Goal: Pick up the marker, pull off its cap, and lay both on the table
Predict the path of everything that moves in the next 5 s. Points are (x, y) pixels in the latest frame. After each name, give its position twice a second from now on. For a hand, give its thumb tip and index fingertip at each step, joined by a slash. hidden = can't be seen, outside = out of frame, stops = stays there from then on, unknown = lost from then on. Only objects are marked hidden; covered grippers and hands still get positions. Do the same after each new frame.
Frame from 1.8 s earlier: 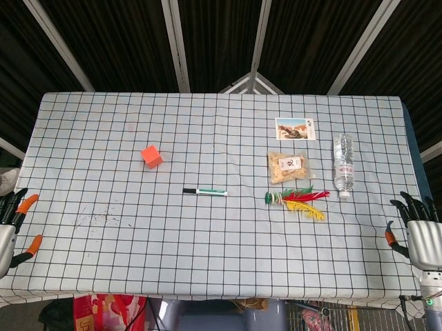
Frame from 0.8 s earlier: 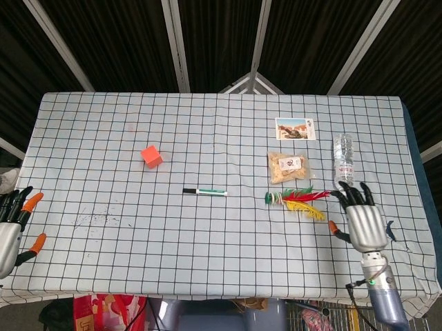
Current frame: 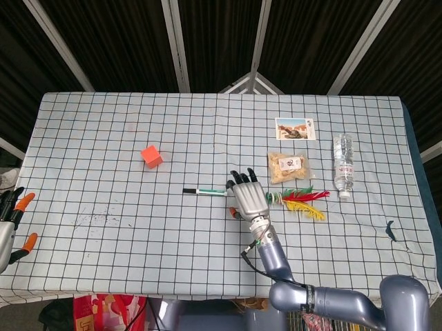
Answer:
green and white marker: (210, 192) (210, 192) (210, 193) (209, 195) (210, 196) (209, 197) (212, 196) (219, 197) (227, 210) (227, 222) (209, 218)
black marker cap: (189, 191) (189, 191) (189, 192) (189, 193) (189, 194) (188, 193) (189, 192) (194, 193) (200, 208) (196, 221) (179, 217)
left robot hand: (36, 234)/(34, 194) (30, 232)/(28, 193) (29, 232)/(26, 193) (27, 232)/(24, 193) (27, 232)/(25, 193) (25, 232)/(23, 193) (38, 227)/(38, 190) (62, 221)/(64, 186) (116, 213)/(121, 185) (162, 209)/(168, 187) (167, 215)/(173, 195)
right robot hand: (231, 208)/(227, 185) (220, 201)/(218, 181) (216, 200)/(215, 185) (213, 200)/(213, 190) (214, 200)/(214, 193) (213, 200)/(214, 193) (216, 200)/(218, 192) (224, 201)/(228, 193) (233, 215)/(237, 206) (232, 227)/(235, 217) (214, 222)/(217, 213)

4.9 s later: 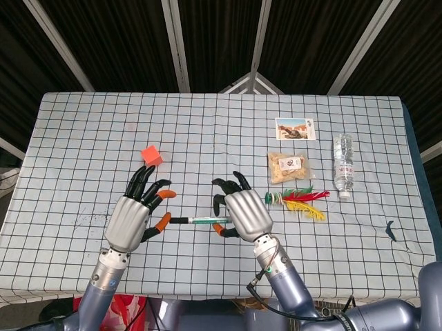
green and white marker: (209, 221) (210, 211) (211, 211) (210, 213) (211, 213) (211, 213) (212, 213) (212, 211) (217, 209) (229, 214) (223, 223)
black marker cap: (179, 221) (181, 208) (181, 207) (180, 210) (181, 210) (182, 211) (182, 211) (178, 209) (167, 210) (137, 215) (135, 214)
left robot hand: (169, 214)/(175, 194) (166, 218)/(172, 198) (171, 218)/(176, 201) (174, 216)/(176, 204) (175, 215)/(177, 206) (177, 214)/(178, 208) (177, 213)/(179, 207) (173, 212)/(173, 206) (161, 213)/(161, 207) (133, 219)/(132, 212) (132, 218)/(131, 211)
right robot hand: (214, 225)/(217, 215) (215, 215)/(218, 206) (215, 215)/(219, 206) (215, 218)/(219, 208) (215, 218)/(219, 209) (216, 218)/(220, 209) (218, 218)/(222, 209) (221, 216)/(225, 208) (227, 215)/(231, 207) (239, 221)/(242, 213) (233, 230)/(235, 222)

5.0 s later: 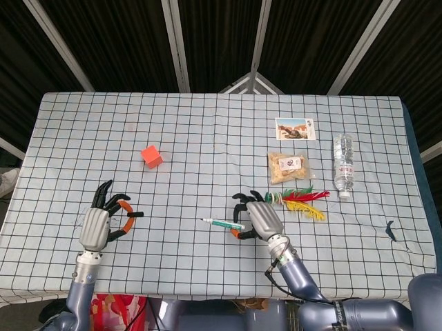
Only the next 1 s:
black marker cap: (135, 214) (151, 210) (151, 204)
left robot hand: (132, 218)/(131, 211) (152, 216)/(155, 201) (139, 216)/(142, 192)
right robot hand: (233, 230)/(235, 222) (229, 231)/(231, 223) (239, 227)/(237, 198)

